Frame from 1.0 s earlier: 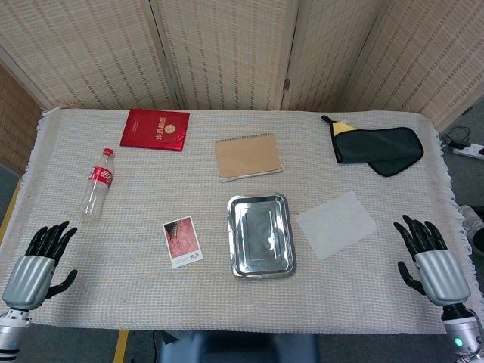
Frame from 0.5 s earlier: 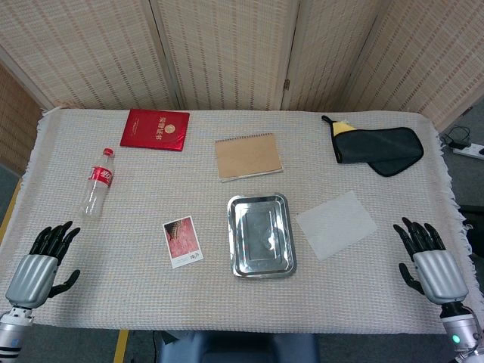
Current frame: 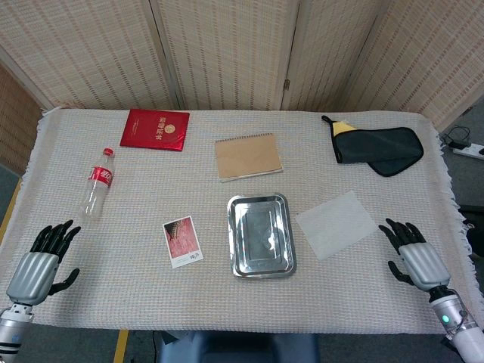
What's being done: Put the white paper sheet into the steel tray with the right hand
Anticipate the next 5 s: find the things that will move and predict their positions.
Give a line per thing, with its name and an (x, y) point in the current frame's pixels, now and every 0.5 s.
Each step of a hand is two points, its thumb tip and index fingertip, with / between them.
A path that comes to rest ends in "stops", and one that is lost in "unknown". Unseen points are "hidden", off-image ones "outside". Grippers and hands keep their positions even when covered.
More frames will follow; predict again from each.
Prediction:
white paper sheet: (337, 225) (337, 225) (337, 225) (337, 225) (339, 228) (341, 240) (332, 234) (290, 228) (274, 238) (276, 246) (271, 238)
right robot hand: (390, 262)/(380, 225) (370, 256)/(355, 225) (361, 250)/(346, 219) (358, 247)/(343, 221) (356, 244)/(346, 226) (362, 248)/(356, 237) (349, 239)/(341, 222) (313, 231)/(302, 214) (290, 233)/(280, 223) (292, 237)/(282, 231) (293, 229)/(262, 205)

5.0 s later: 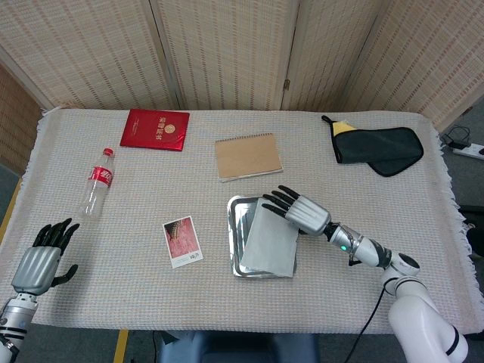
white paper sheet: (271, 238) (276, 234) (271, 235) (269, 236) (269, 236) (269, 236) (269, 236) (269, 236) (265, 237) (261, 235) (260, 234)
right robot hand: (293, 229)/(262, 205) (295, 219)/(265, 193) (292, 217)/(266, 196) (288, 221)/(263, 199) (299, 225)/(273, 200) (318, 247)/(294, 228) (309, 255)/(287, 237) (308, 252)/(286, 232) (301, 252)/(281, 234) (294, 250)/(274, 231) (293, 248)/(270, 226)

